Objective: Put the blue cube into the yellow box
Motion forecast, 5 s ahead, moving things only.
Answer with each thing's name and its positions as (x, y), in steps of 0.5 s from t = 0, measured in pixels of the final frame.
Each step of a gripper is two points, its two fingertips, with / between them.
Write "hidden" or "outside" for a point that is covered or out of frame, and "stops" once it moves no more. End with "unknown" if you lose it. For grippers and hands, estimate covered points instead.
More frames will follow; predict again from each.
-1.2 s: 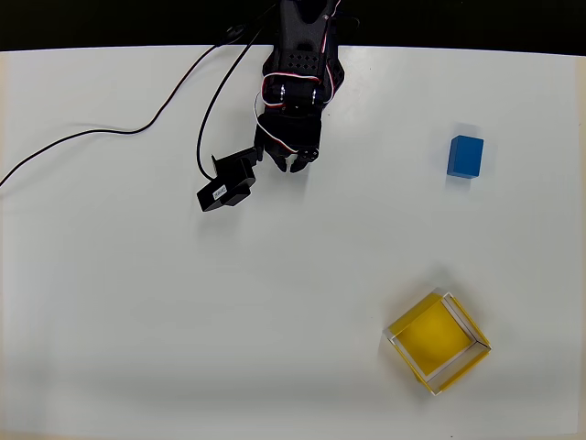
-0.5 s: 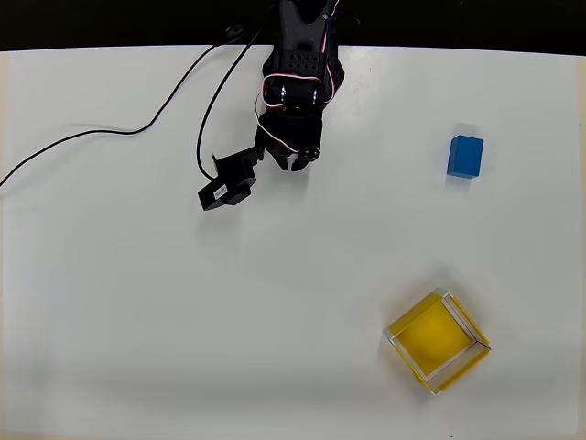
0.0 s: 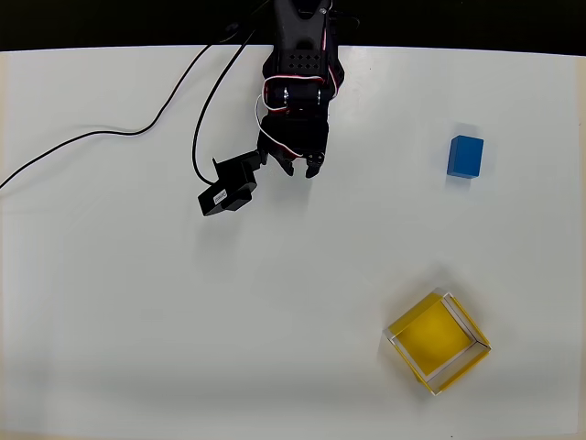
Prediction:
blue cube: (465, 157) (465, 157) (465, 157) (465, 157) hidden (465, 157) (465, 157) (469, 186) (474, 238) (469, 298) (460, 336)
gripper: (293, 175)/(303, 177) (328, 198)/(355, 203) (369, 224)/(410, 234) (426, 203)/(465, 214) (453, 169)/(490, 175) (446, 153)/(480, 158) (443, 151)/(464, 152) (442, 166)/(464, 164) (457, 230)/(481, 224) (455, 301)/(481, 292) (445, 336)/(469, 327)

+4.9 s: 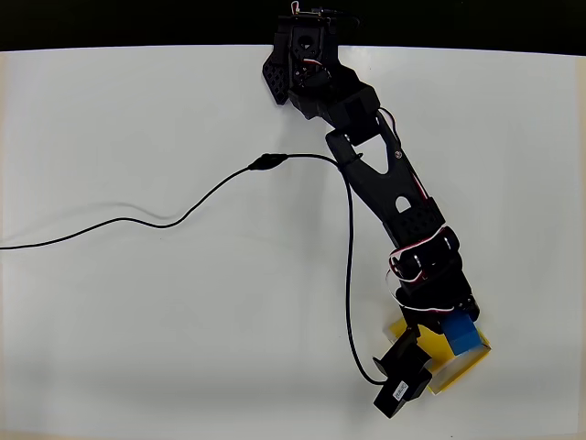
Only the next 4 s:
blue cube: (461, 334) (452, 344) (442, 350) (437, 353) stops
gripper: (444, 332)/(468, 323) (438, 342)/(461, 333) (428, 352)/(452, 345) (430, 354)/(459, 345) (409, 352)/(425, 347) (350, 332)/(357, 332) (333, 270)/(333, 270) (310, 197)/(310, 197) (289, 170)/(289, 170)

